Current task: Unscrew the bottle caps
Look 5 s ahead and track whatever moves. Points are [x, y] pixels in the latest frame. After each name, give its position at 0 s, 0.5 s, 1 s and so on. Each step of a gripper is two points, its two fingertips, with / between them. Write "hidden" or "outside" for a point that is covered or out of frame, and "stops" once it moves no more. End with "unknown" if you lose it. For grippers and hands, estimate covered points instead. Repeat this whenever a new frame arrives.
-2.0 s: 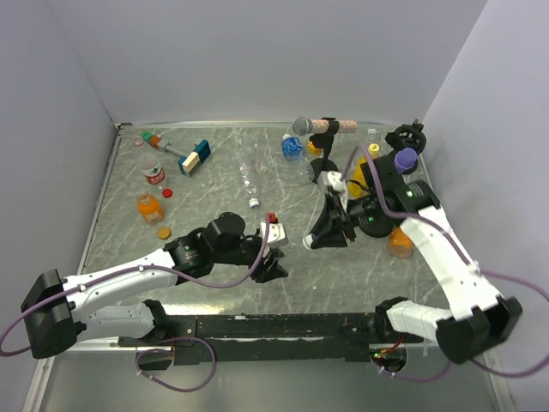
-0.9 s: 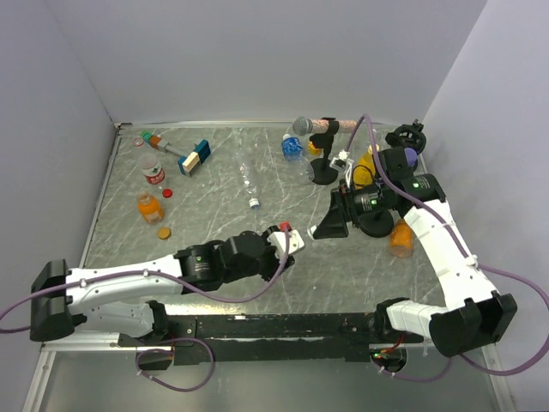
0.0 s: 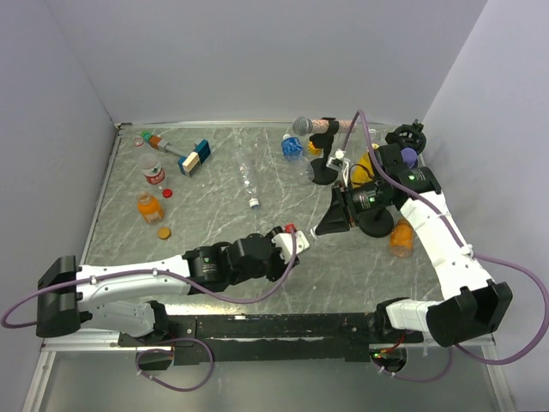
wide clear plastic bottle: [283, 250] [277, 259] [280, 249] [285, 246] stops
blue and white bottle cap: [315, 232] [308, 247] [311, 235] [314, 226] [313, 225] [312, 227] [312, 228] [314, 228] [315, 233] [315, 225] [315, 226]
robot's left gripper: [286, 246]/[294, 261] [285, 268]/[287, 282] [281, 253]/[287, 268] [282, 240]/[292, 255] [282, 239]/[292, 253] [283, 241]/[293, 255] [286, 260]/[290, 274] [291, 260]/[293, 274] [286, 250]/[293, 265] [285, 242]/[294, 257] [286, 242]/[295, 256]
robot's right gripper: [316, 232]/[318, 228] [310, 251]/[308, 240] [315, 226]/[318, 201] [314, 233]/[322, 223] [314, 231]/[320, 224] [315, 227]/[318, 225] [314, 245]/[313, 237] [317, 249]/[318, 228] [320, 235]/[324, 216] [316, 227]/[320, 221] [317, 226]/[319, 224]

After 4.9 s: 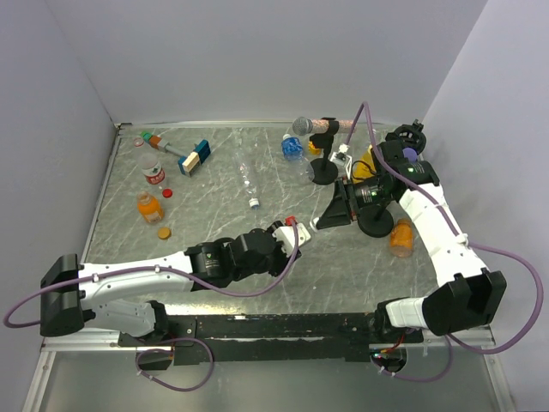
wide clear plastic bottle: [286, 244] [283, 249] [280, 254] [282, 253] [284, 251] [284, 249] [283, 248] [278, 246] [248, 227] [202, 196] [178, 199]
blue and white bottle cap: [316, 224] [313, 231] [310, 238] [314, 238] [315, 232] [315, 230] [316, 229] [319, 229] [319, 233] hidden hidden
robot's left gripper: [286, 241]/[295, 256] [286, 254]/[290, 268] [287, 266]/[288, 279] [283, 256]/[289, 270] [285, 246]/[294, 261] [286, 244]/[295, 258] [287, 245]/[295, 259] [287, 263]/[290, 277] [256, 231]/[265, 245] [200, 198]/[216, 206] [186, 206]/[201, 214]
robot's right gripper: [316, 226]/[319, 223] [313, 237]/[312, 230] [314, 248]/[311, 232] [317, 228]/[322, 208] [315, 229]/[323, 222] [315, 229]/[321, 224] [316, 228]/[319, 226] [319, 235]/[319, 227] [316, 238]/[318, 231] [257, 233]/[260, 228] [193, 222]/[201, 221]

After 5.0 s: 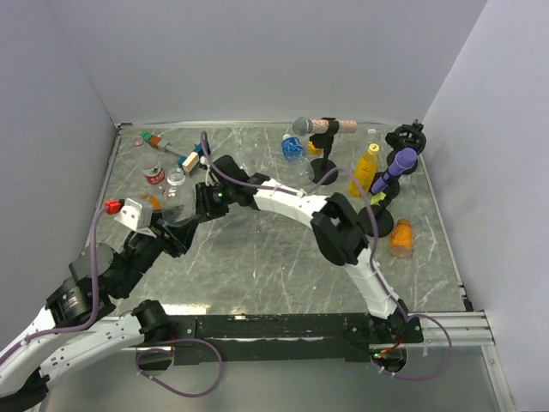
wide clear plastic bottle: [178, 199] [180, 203] [187, 214] [213, 198] [224, 191] [232, 203] [241, 219] [242, 221] [243, 221] [243, 221] [232, 210]
robot's left gripper: [186, 206]/[201, 214] [187, 211]/[202, 218] [199, 221]/[212, 230] [234, 204]/[245, 212] [244, 196]/[254, 203] [208, 191]/[231, 204] [221, 190]/[245, 201] [227, 196]/[241, 202] [229, 196]/[240, 201] [231, 197]/[240, 200] [230, 202]/[240, 205]
robot's right gripper: [193, 222]/[201, 221] [180, 219]/[198, 217] [227, 222]/[231, 201] [251, 256]/[241, 233] [238, 235]/[236, 227] [246, 242]/[245, 234] [252, 248]/[250, 239] [253, 249]/[250, 240] [253, 250]/[251, 241] [254, 251]/[251, 242] [259, 247]/[254, 223]

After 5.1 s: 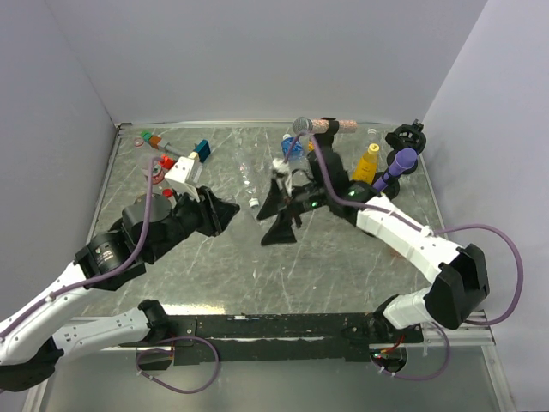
wide clear plastic bottle: [231, 209] [200, 191] [195, 185] [193, 179] [190, 176] [184, 168] stops
slim clear bottle with white cap: [247, 178] [247, 178] [247, 178] [247, 178] [247, 178] [247, 178] [247, 178] [247, 178] [247, 178] [244, 178] [251, 189]
robot's left gripper: [229, 202]/[238, 205] [200, 176]/[210, 176] [179, 156]/[189, 155] [176, 150]/[186, 150] [175, 154]/[185, 153] [168, 154]/[189, 152] [161, 139]/[192, 134] [230, 158]/[257, 152] [236, 171]/[262, 163] [232, 180]/[254, 172] [240, 184]/[252, 180]
robot's right gripper: [260, 242]/[257, 218] [310, 243]/[314, 216] [317, 242]/[320, 216] [317, 242]/[320, 216] [317, 242]/[320, 216] [318, 241]/[321, 215] [319, 240]/[322, 215] stops

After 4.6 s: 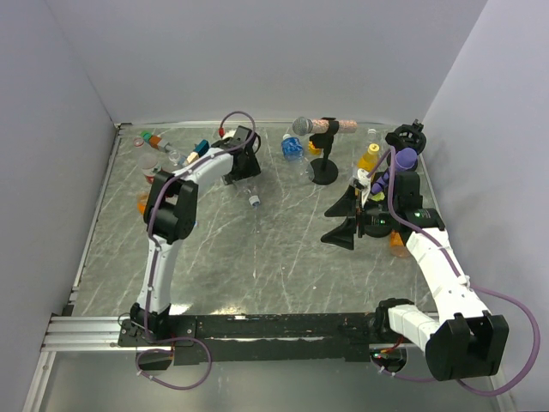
slim clear bottle with white cap: [244, 179] [253, 191] [262, 203] [269, 210] [271, 210] [273, 210] [274, 210] [278, 210] [282, 219] [285, 233] [288, 248]
robot's left gripper: [233, 183]/[253, 176] [240, 187]/[252, 183] [271, 203]/[279, 193] [271, 212]/[278, 200] [272, 212]/[279, 199] [273, 211]/[281, 198] [274, 209]/[283, 197] [269, 212]/[286, 190] [240, 209]/[263, 199] [238, 221]/[260, 250] [278, 231]/[280, 266]
robot's right gripper: [321, 237]/[325, 213] [321, 237]/[325, 213] [301, 240]/[309, 219] [291, 230]/[305, 220] [290, 231]/[302, 224] [291, 233]/[301, 228] [292, 235]/[298, 232] [297, 232]/[302, 228] [303, 237]/[307, 231] [312, 253]/[313, 245] [311, 262]/[311, 255]

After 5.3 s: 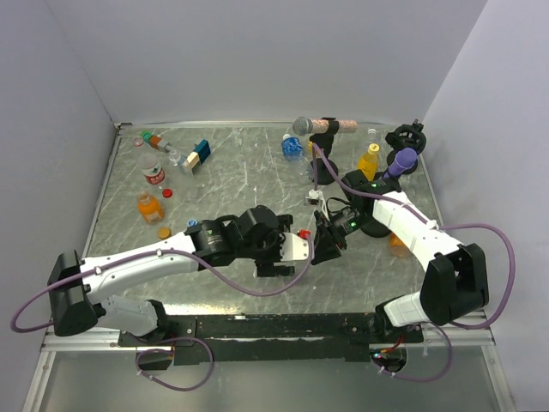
slim clear bottle with white cap: [289, 250] [293, 251] [295, 252] [284, 255] [276, 252] [284, 248] [283, 249] [282, 249] [276, 253] [271, 257] [276, 259]
robot's left gripper: [282, 233]/[283, 266] [285, 242]/[285, 264] [286, 242]/[287, 263] [273, 254]/[276, 274] [270, 247]/[280, 266] [281, 244]/[291, 261] [281, 243]/[292, 261] [280, 244]/[291, 261] [278, 251]/[286, 269] [273, 258]/[278, 276] [272, 256]/[279, 276]
robot's right gripper: [311, 262]/[311, 256] [313, 262]/[313, 256] [314, 261]/[314, 255] [319, 257]/[319, 241] [321, 238]/[324, 223] [310, 243]/[313, 238] [307, 235]/[311, 232] [308, 233]/[310, 231] [307, 244]/[308, 240] [303, 252]/[301, 240] [311, 229]/[319, 213]

